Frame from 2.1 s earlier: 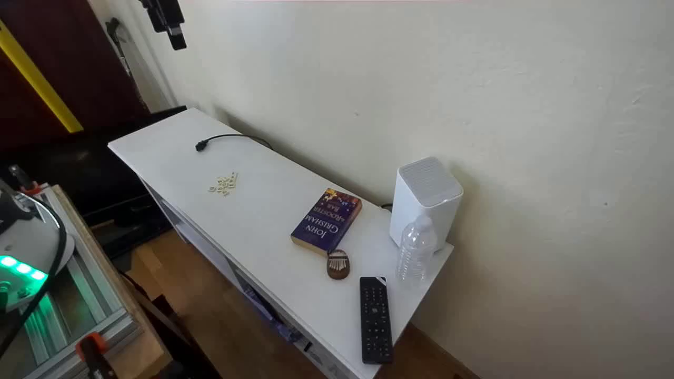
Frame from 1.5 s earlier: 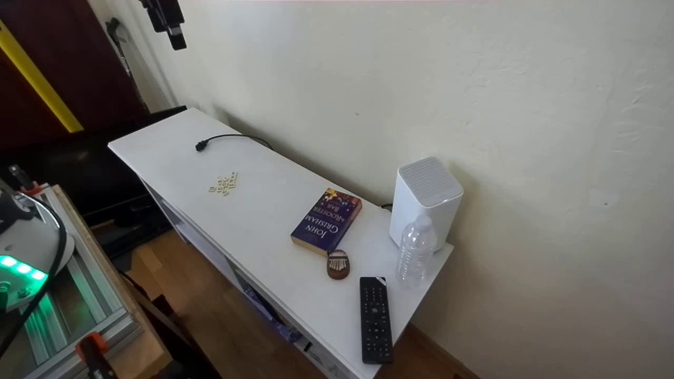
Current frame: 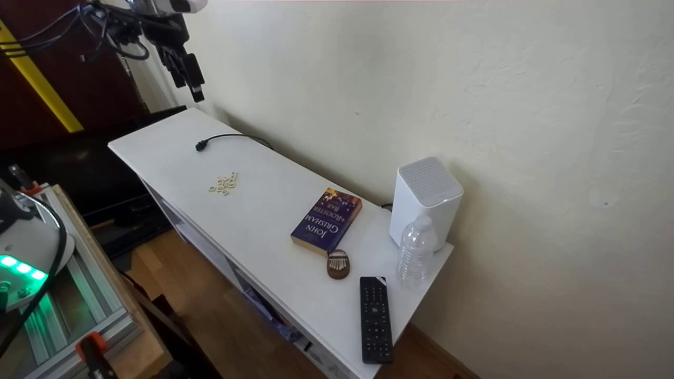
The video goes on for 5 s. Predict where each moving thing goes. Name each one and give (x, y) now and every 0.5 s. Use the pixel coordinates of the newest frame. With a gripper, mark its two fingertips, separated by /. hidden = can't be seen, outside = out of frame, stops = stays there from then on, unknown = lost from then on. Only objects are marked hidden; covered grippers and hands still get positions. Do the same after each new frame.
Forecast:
gripper: (200, 100)/(184, 87) (201, 122)/(184, 108) (202, 138)/(185, 125) (205, 142)/(186, 129) (208, 157)/(187, 145) (214, 168)/(193, 157) (215, 175)/(198, 166) (214, 180)/(207, 177) (212, 182)/(212, 182) (213, 188)/(212, 188) (218, 187)/(218, 187)

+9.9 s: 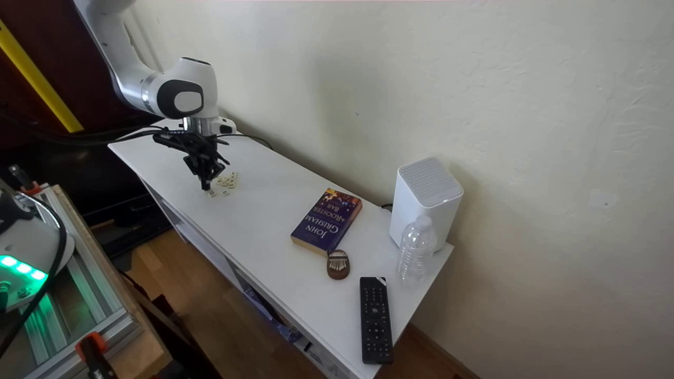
gripper: (207, 189)/(207, 189) (207, 189)/(207, 189) (207, 188)/(207, 188) (207, 188)/(207, 187) (207, 187)/(207, 187) (210, 188)/(210, 188) (210, 188)/(210, 188) (214, 188)/(214, 188) (212, 185)/(212, 185) (214, 191)/(214, 191) (222, 184)/(222, 184)

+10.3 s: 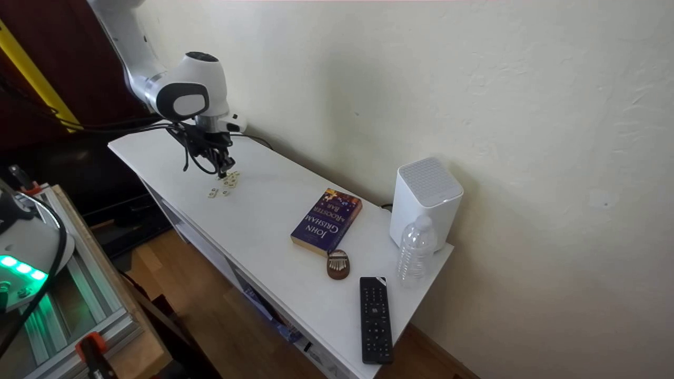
gripper: (224, 177)/(224, 177) (216, 180)/(216, 180) (211, 186)/(211, 186) stops

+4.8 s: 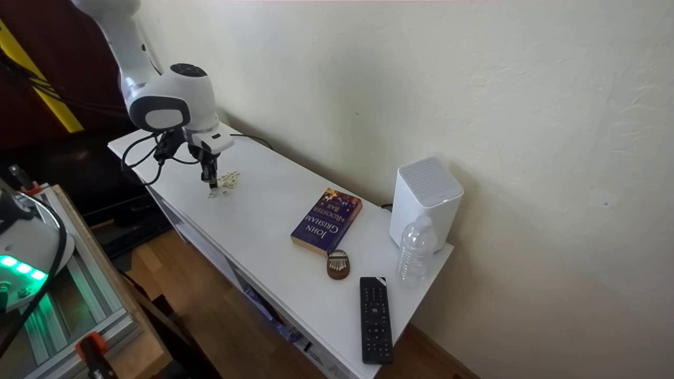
gripper: (215, 187)/(215, 186) (214, 189)/(214, 189) (212, 193)/(212, 193) (213, 196)/(213, 196) (213, 196)/(213, 196) (215, 194)/(215, 194) (221, 185)/(221, 184) (225, 175)/(225, 175) (226, 178)/(226, 178) (222, 184)/(222, 184) (228, 182)/(228, 182)

